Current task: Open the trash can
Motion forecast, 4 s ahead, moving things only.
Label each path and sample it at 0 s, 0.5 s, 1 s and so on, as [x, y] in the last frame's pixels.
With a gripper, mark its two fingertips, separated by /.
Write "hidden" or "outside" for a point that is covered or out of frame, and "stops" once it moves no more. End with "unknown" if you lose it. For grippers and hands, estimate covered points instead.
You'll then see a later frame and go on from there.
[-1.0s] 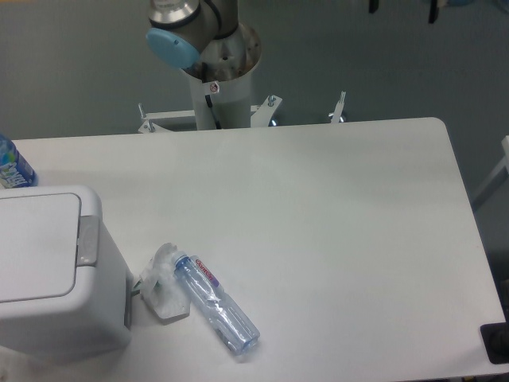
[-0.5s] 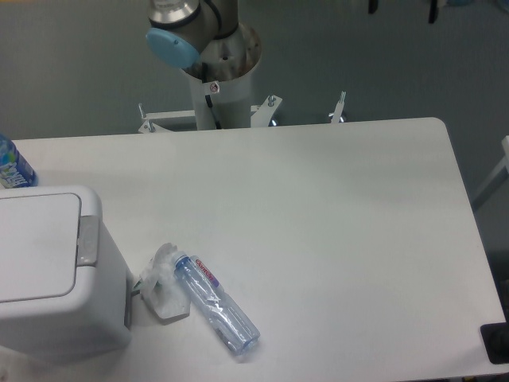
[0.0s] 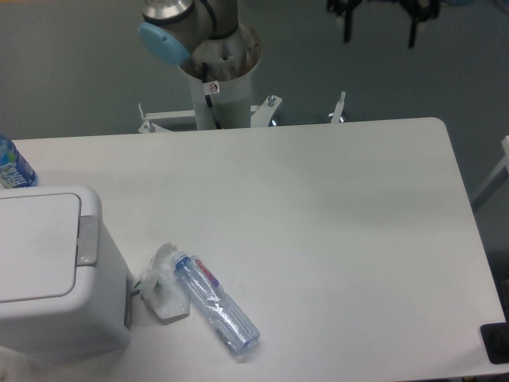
gripper: [411, 42]/[350, 41] [350, 110]/[287, 113] [268, 193]/[203, 196] [223, 237]/[158, 241] [203, 242]/[137, 248] [172, 246]/[105, 249] [161, 254]/[94, 256] [161, 258]/[95, 260] [201, 245]/[132, 256]

